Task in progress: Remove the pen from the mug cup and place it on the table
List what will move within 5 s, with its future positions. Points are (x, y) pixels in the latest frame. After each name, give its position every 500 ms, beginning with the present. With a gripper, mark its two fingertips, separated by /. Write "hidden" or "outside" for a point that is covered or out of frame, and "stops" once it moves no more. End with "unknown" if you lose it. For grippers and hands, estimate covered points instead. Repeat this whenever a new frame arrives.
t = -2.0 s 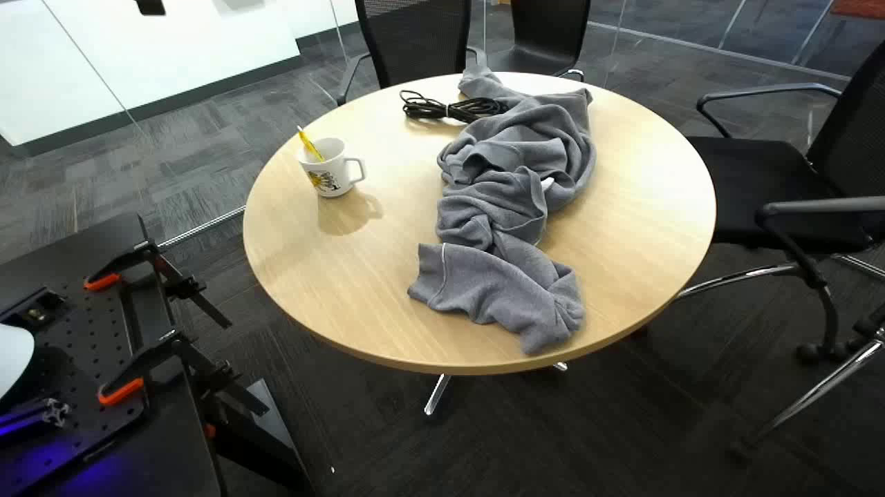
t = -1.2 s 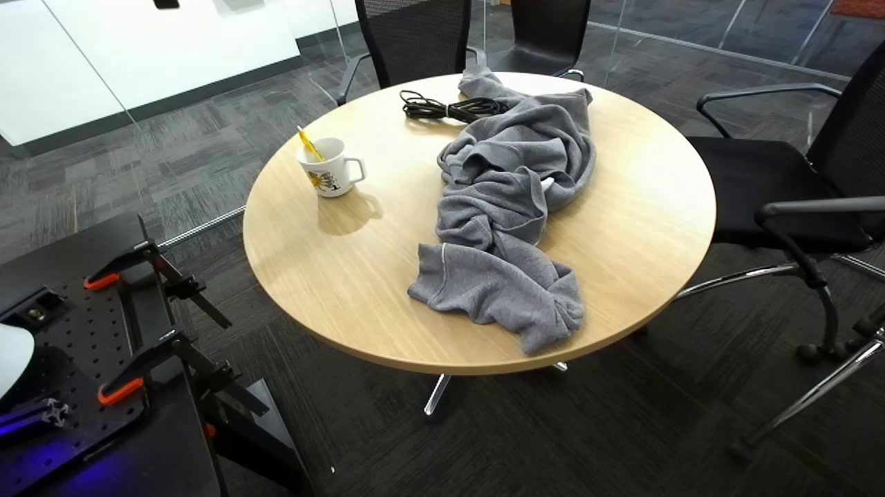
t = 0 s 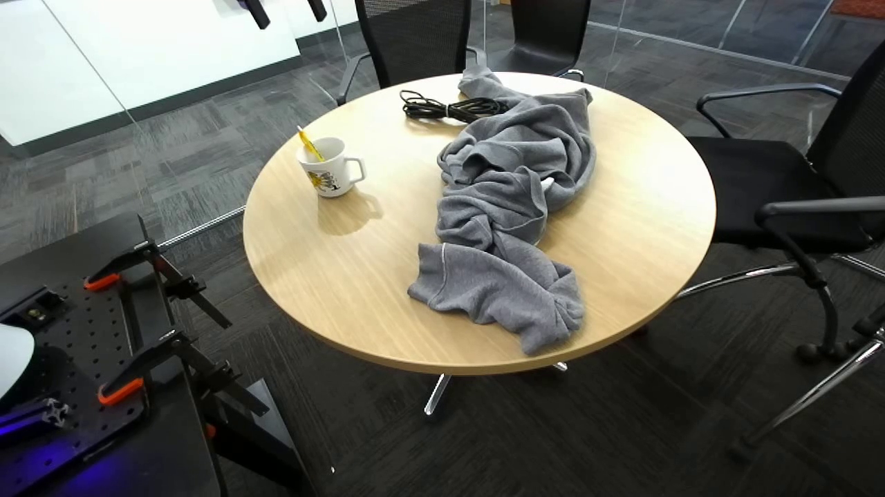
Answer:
gripper: (322, 18)/(269, 26) (319, 34)/(260, 41) (324, 56)/(265, 64) (323, 58)/(264, 66) (321, 82)/(267, 93) (320, 94)/(273, 111) (313, 109)/(270, 126) (318, 124)/(277, 141) (328, 129)/(287, 146) (329, 131)/(291, 146) (323, 137)/(305, 144)

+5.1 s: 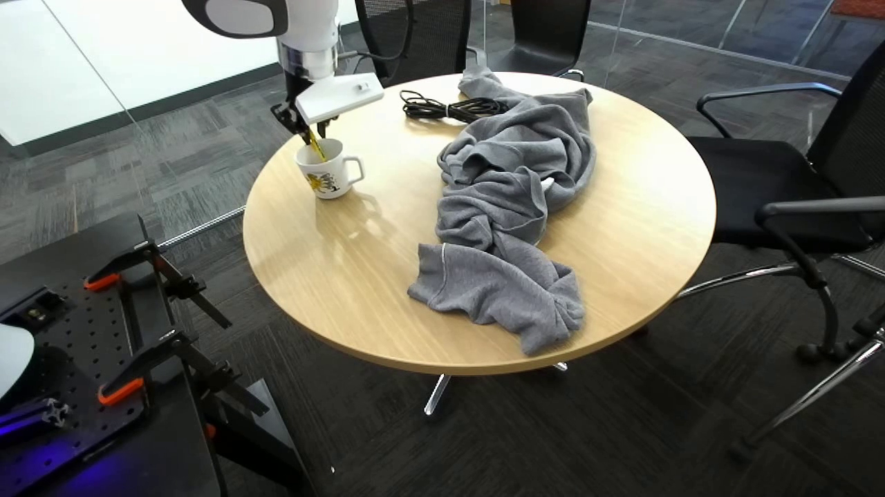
yellow pen: (319, 152) (323, 146) (319, 128) (307, 105) (295, 86) (309, 113) (322, 153) (335, 184) (348, 215) (356, 227) (364, 231)
gripper: (322, 137)/(307, 143) (319, 135)/(312, 138) (314, 114)/(307, 117) (298, 83)/(291, 86) (286, 60)/(278, 63) (311, 78)/(302, 80) (330, 128)/(321, 128) (350, 168)/(341, 166) (367, 195)/(359, 193) (378, 207)/(370, 204) (397, 202)/(363, 192)

